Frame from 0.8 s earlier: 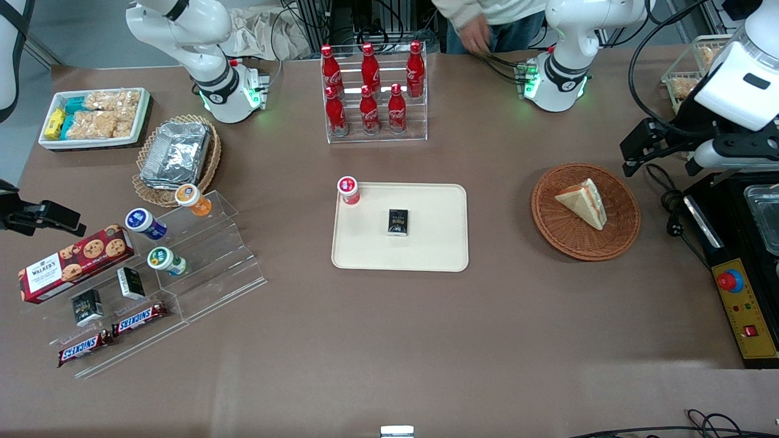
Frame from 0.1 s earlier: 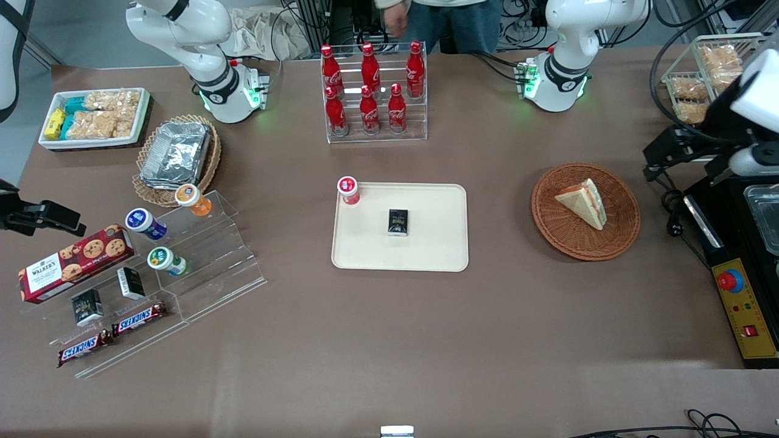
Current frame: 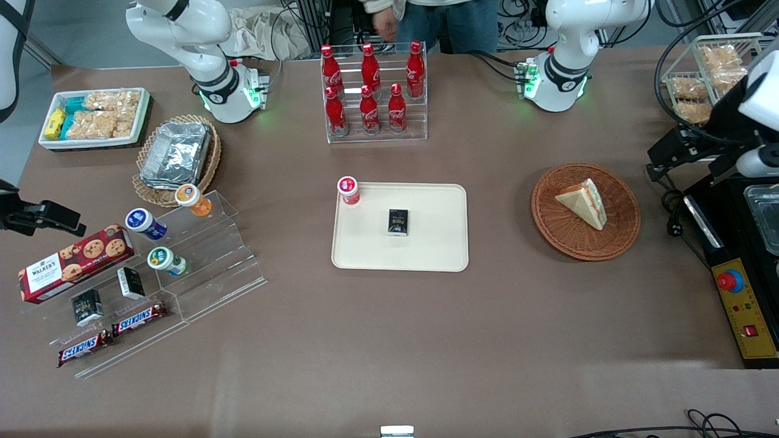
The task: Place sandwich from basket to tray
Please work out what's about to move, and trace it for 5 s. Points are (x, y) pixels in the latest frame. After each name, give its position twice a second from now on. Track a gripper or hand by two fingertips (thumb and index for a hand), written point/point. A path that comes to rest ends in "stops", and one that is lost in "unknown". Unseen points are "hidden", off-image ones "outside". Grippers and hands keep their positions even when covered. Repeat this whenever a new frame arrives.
triangular wrapped sandwich: (583, 203) (583, 203) (583, 203) (583, 203) (583, 203) (583, 203) (582, 205) (602, 194) (613, 184) (552, 199) (491, 214)
right gripper: (649, 157)/(652, 178) (655, 137)/(659, 152) (653, 120)/(658, 131) (632, 136)/(640, 145) (606, 170)/(619, 179) (587, 195)/(601, 203) (581, 204)/(593, 213) (599, 191)/(611, 200) (609, 176)/(623, 185) (547, 194)/(561, 200) (485, 212)/(499, 215)
hand on the left: (394, 30)/(389, 40) (397, 33)/(391, 42) (408, 32)/(402, 42) (432, 29)/(425, 40) (444, 25)/(437, 36) (436, 14)/(430, 23) (430, 14)/(424, 23) (410, 20)/(405, 30) (388, 26)/(383, 37) (390, 27)/(386, 38) (393, 29)/(389, 39)
hand on the right: outside outside outside outside outside (520, 4)/(523, 8) outside outside (481, 6)/(483, 13) stops

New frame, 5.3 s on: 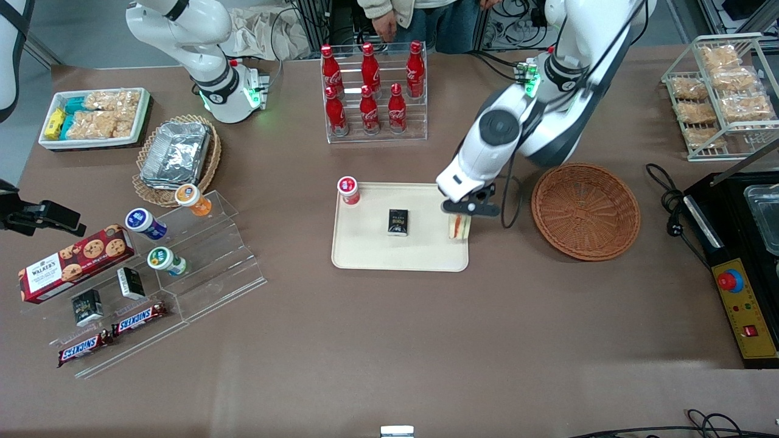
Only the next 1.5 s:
right gripper: (453, 221)/(467, 223) (445, 227)/(459, 228) (442, 229)/(458, 230) (438, 228)/(460, 229)

